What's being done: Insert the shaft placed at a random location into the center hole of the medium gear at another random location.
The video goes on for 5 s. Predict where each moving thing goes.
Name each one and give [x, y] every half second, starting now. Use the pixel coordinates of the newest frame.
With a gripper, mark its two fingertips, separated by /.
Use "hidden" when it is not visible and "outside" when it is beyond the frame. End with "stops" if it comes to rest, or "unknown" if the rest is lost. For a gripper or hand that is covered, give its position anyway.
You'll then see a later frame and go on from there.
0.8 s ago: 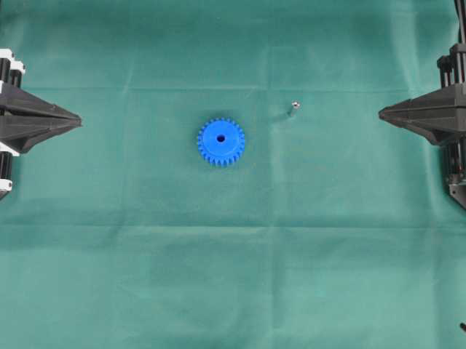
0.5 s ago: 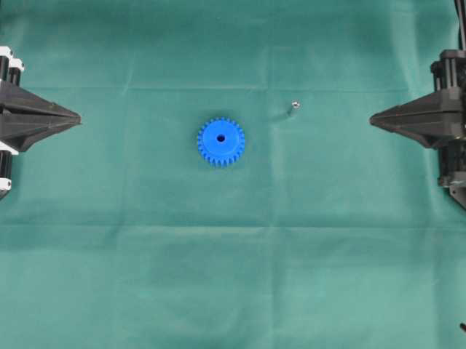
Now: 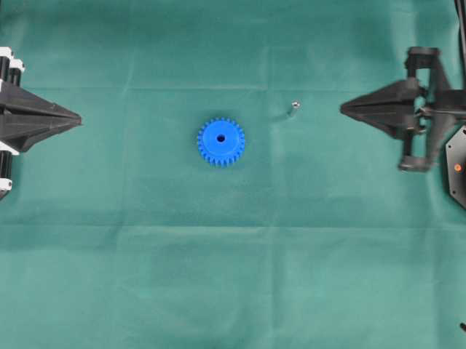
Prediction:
small metal shaft: [293, 109] [293, 109] [293, 109] [293, 109] [293, 109] [299, 99] [299, 97] [271, 110] [248, 119] [229, 126] [221, 129]
robot's right gripper: [335, 112]/[336, 101] [302, 124]/[311, 82] [285, 125]/[295, 87] [287, 113]/[290, 98] [288, 108]/[289, 102] [292, 94]/[293, 88] [293, 94]/[295, 88] [265, 109]/[266, 103] [226, 121]/[227, 115] [211, 128]/[211, 121] [211, 128]/[211, 121]

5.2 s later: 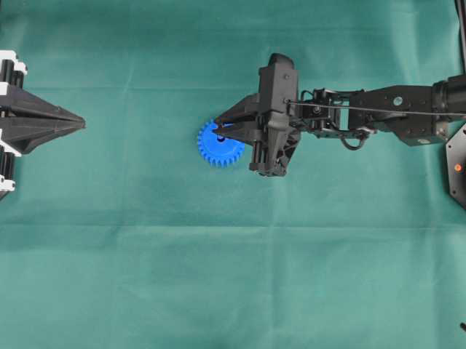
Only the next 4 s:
robot's right gripper: [211, 129]/[212, 122] [211, 132]/[212, 125] [212, 135]/[212, 128] [213, 138]/[214, 132] [213, 138]/[213, 132] [210, 154]/[214, 113] [218, 142]/[223, 97] [253, 144]/[257, 98] [307, 144]/[310, 97]

